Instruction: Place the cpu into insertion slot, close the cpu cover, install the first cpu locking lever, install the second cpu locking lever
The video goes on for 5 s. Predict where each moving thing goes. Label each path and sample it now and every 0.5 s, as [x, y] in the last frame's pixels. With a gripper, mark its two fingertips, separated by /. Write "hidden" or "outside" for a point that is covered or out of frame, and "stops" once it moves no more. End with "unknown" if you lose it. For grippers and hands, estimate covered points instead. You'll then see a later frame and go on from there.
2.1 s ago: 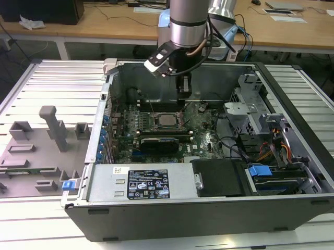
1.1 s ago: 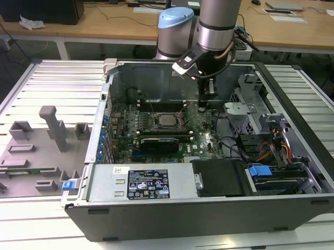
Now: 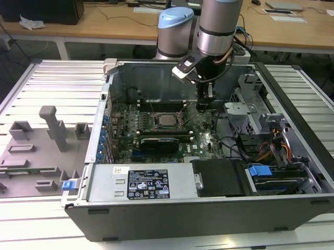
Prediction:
metal cpu cover: [183, 116] [183, 116] [182, 116] [181, 115] [181, 115] [180, 115] [177, 116] [175, 117] [172, 119] [169, 120] [169, 120]
cpu locking lever: [190, 119] [190, 119] [189, 118] [188, 118] [186, 117] [185, 116] [182, 118] [177, 120] [173, 122] [169, 125] [169, 125]
gripper: [200, 109]/[200, 109] [197, 109]/[197, 109] [196, 109]/[196, 109] [193, 109]/[193, 108] [191, 108]/[191, 108] [188, 108]/[188, 108] [185, 108]/[185, 108] [184, 108]/[184, 108] [181, 108]/[181, 108] [177, 109]/[176, 109] [174, 111]/[174, 111]

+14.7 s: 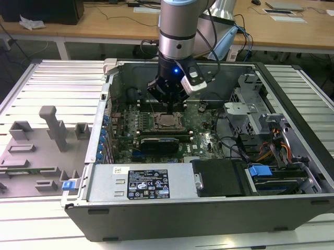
gripper: [169, 112]/[169, 112] [167, 112]/[167, 112] [162, 112]/[161, 112] [156, 112]/[156, 112] [151, 112]/[151, 112] [147, 112]/[146, 112] [147, 110]/[146, 110] [146, 108]/[146, 108] [145, 106]/[144, 106] [145, 103]/[144, 103] [144, 100]/[144, 100]

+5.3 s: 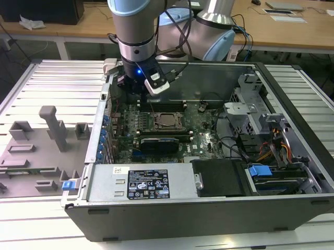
cpu locking lever: [151, 105] [152, 104] [160, 106] [165, 108] stops
gripper: [144, 100]/[144, 100] [148, 100]/[147, 100] [154, 100]/[153, 100] [157, 100]/[157, 101] [159, 101]/[159, 101] [164, 101]/[164, 101] [166, 101]/[166, 101] [168, 102]/[167, 102] stops

